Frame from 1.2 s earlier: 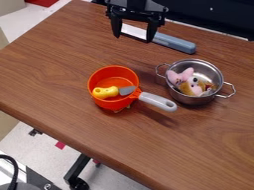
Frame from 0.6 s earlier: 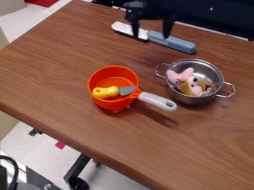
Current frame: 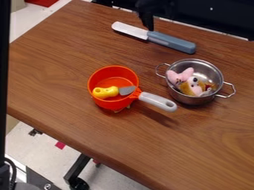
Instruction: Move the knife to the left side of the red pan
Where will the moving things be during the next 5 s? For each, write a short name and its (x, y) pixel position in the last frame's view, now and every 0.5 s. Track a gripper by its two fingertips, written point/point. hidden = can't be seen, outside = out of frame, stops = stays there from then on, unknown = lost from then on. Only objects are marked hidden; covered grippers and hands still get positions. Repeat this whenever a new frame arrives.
knife with blue handle: (155, 38) (155, 38) (155, 38) (149, 37) (132, 29) (115, 21) (99, 25) (89, 42) (80, 54) (72, 68) (74, 70)
black robot gripper: (151, 31)/(171, 20) (155, 40)/(168, 30) (159, 48)/(166, 41) (154, 47)/(160, 40) (131, 36)/(141, 34) (108, 25)/(122, 27) (88, 30)/(100, 36) (75, 50)/(85, 56) (66, 62)/(78, 69) (59, 75)/(72, 81) (59, 69)/(79, 75)

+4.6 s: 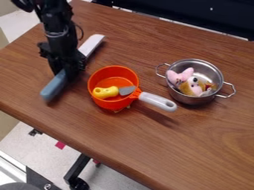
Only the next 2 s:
knife with blue handle: (71, 68) (74, 70) (76, 71) stops
black robot gripper: (59, 76)/(71, 81) (59, 67)/(80, 74) (62, 54)/(90, 60) (77, 38)/(108, 41) (107, 36)/(140, 40)

